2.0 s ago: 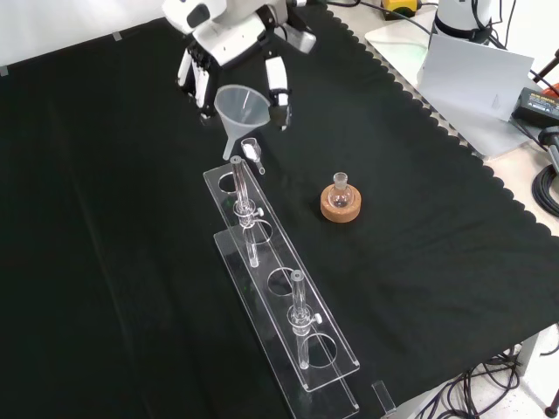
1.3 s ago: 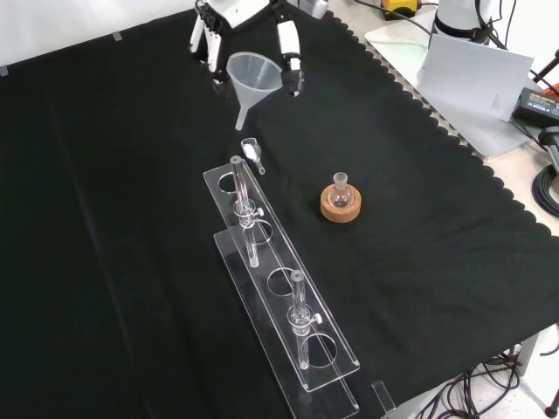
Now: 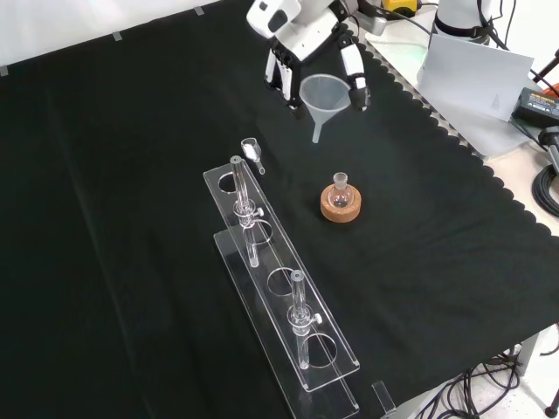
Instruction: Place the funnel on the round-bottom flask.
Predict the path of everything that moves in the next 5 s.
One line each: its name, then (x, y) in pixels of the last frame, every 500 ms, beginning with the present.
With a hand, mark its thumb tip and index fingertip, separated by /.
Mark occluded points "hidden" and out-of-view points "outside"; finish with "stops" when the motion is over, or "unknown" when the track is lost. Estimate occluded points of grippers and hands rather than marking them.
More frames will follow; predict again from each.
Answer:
translucent plastic funnel: (325, 102) (337, 117) (342, 124) (347, 127) (348, 131) (348, 134) (347, 136) (339, 137) (333, 136) (337, 138) (342, 140)
white and black robot hand: (359, 107)/(299, 113) (372, 120)/(312, 130) (377, 127)/(318, 138) (384, 129)/(322, 141) (385, 133)/(324, 146) (384, 136)/(325, 149) (383, 138)/(324, 151) (375, 139)/(316, 151) (367, 140)/(310, 150) (371, 141)/(313, 152) (376, 142)/(319, 154)

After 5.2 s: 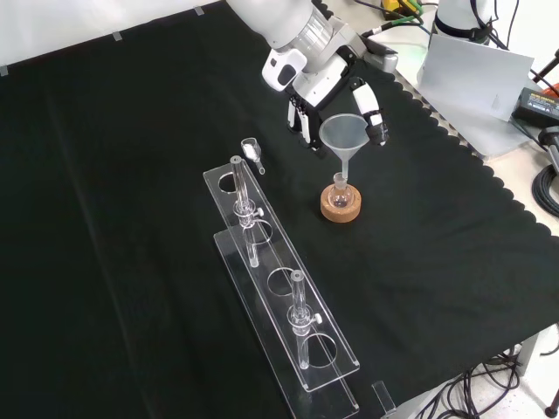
translucent plastic funnel: (344, 141) (345, 142) (341, 142) (336, 141) (333, 141) (326, 141) (321, 142) (324, 145) (327, 146) (332, 146) (338, 147)
white and black robot hand: (378, 142)/(321, 155) (378, 144)/(321, 156) (374, 145)/(318, 156) (368, 146)/(314, 157) (366, 147)/(311, 157) (358, 146)/(304, 156) (353, 148)/(300, 157) (355, 151)/(302, 161) (358, 152)/(306, 162) (364, 152)/(312, 163) (370, 152)/(317, 163)

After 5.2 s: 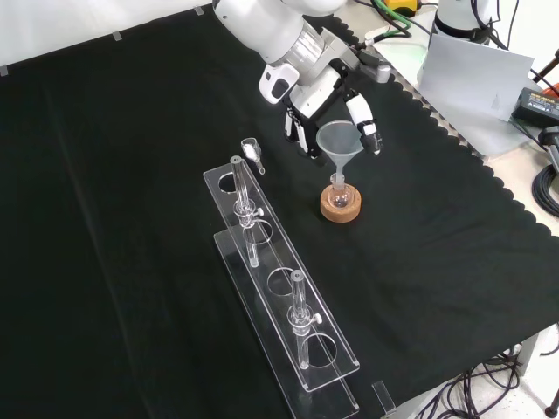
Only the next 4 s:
translucent plastic funnel: (340, 147) (343, 151) (345, 154) (343, 156) (342, 160) (341, 161) (338, 160) (335, 159) (333, 161)
white and black robot hand: (372, 152)/(320, 163) (375, 155)/(323, 167) (377, 157)/(326, 169) (375, 159)/(324, 171) (374, 163)/(323, 175) (372, 167)/(317, 179) (370, 167)/(309, 180) (366, 163)/(301, 178) (362, 159)/(296, 175)

